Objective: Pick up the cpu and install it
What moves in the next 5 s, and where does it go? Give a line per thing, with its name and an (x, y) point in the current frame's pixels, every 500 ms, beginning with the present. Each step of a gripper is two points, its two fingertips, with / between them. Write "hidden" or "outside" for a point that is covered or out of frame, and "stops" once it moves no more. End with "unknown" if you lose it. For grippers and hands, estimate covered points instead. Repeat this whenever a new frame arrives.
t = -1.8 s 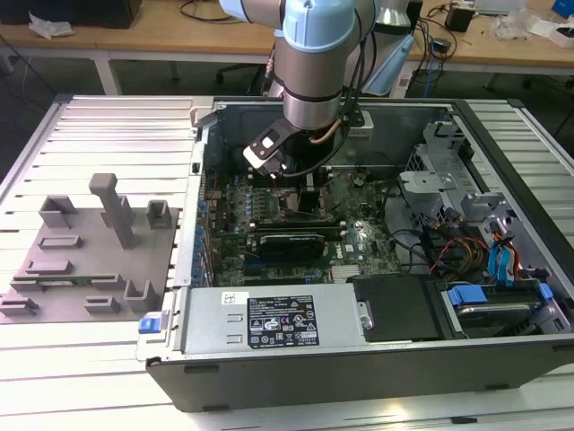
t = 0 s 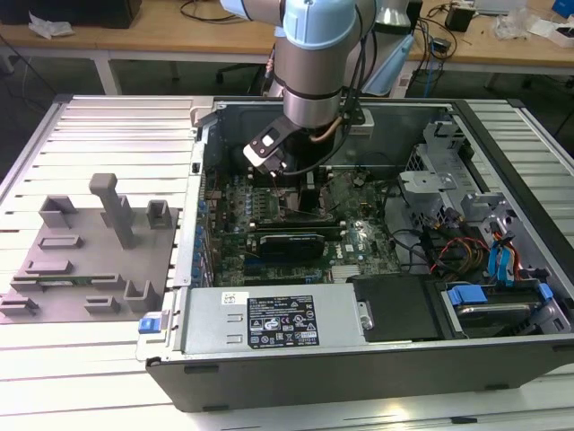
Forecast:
gripper: (304, 214)/(302, 192) (305, 210)/(302, 189) (305, 210)/(302, 189) (304, 205)/(303, 195) stops

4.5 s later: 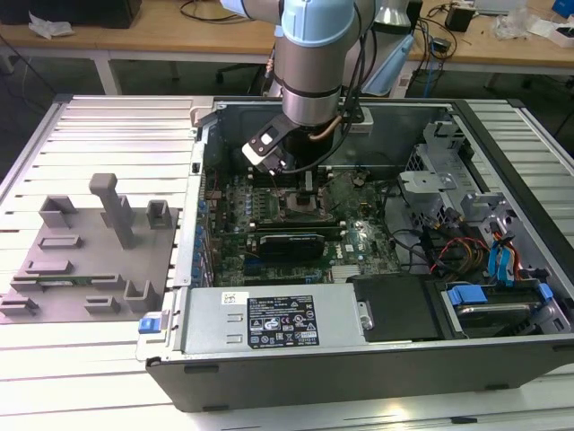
gripper: (302, 204)/(302, 204) (302, 204)/(302, 204) (302, 203)/(302, 202) (303, 199)/(303, 199) (304, 189)/(304, 189) (306, 179)/(306, 178) (306, 176)/(306, 176) (306, 176)/(306, 175) (306, 176)/(306, 175) (308, 176)/(308, 176) (316, 176)/(316, 176)

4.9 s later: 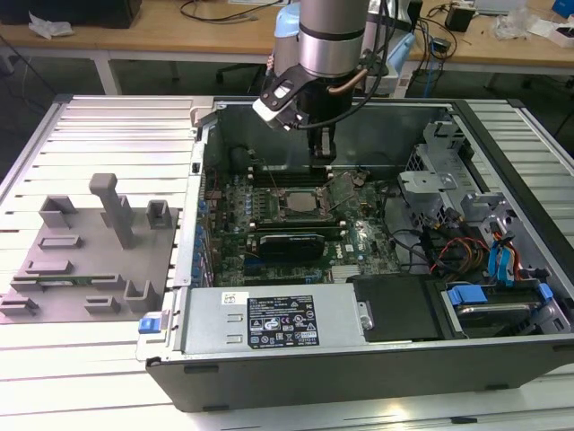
gripper: (315, 176)/(315, 176) (321, 176)/(321, 176) (326, 176)/(326, 176) (334, 176)/(334, 176) (340, 176)/(340, 176) (346, 176)/(346, 176) (352, 176)/(352, 176) (358, 176)/(358, 176) (359, 177)/(359, 176) (363, 179)/(363, 179) (364, 180)/(364, 180)

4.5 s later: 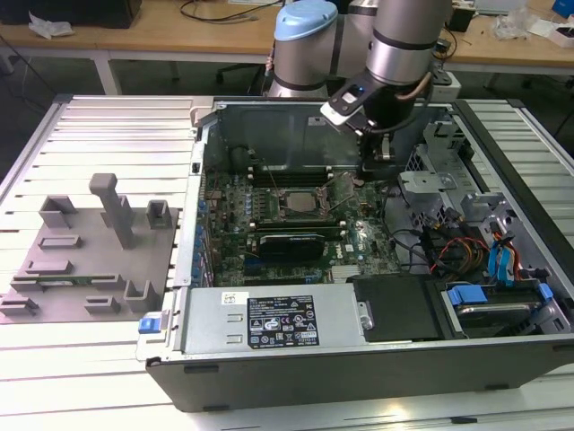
gripper: (363, 179)/(363, 179) (364, 180)/(364, 180) (364, 183)/(364, 183) (363, 187)/(363, 187) (361, 188)/(361, 188) (361, 188)/(361, 188) (360, 188)/(360, 188) (358, 188)/(358, 188) (355, 188)/(355, 187) (353, 187)/(353, 187) (350, 186)/(350, 186)

